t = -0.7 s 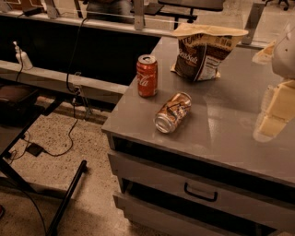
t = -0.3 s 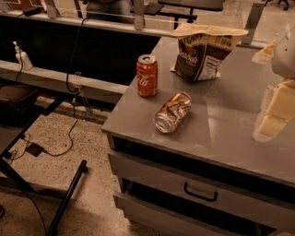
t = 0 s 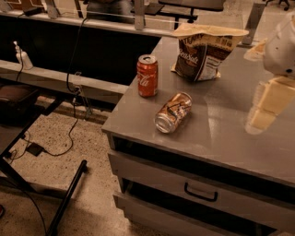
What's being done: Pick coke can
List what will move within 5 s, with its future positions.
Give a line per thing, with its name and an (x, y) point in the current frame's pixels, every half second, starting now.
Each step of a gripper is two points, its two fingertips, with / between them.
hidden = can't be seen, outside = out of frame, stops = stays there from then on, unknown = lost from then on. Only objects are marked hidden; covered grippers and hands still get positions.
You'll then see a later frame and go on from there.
brown sea salt chip bag: (204, 52) (204, 52) (200, 51) (195, 49) (189, 47) (186, 47) stops
robot gripper with yellow fingers: (252, 130)/(246, 56) (224, 112)/(218, 48) (205, 103)/(197, 45) (189, 100)/(181, 45) (174, 97)/(164, 44) (162, 96)/(151, 44) (155, 97)/(146, 46) (150, 95)/(143, 51) (145, 89)/(142, 57) (142, 87)/(142, 60) (142, 84)/(141, 56)

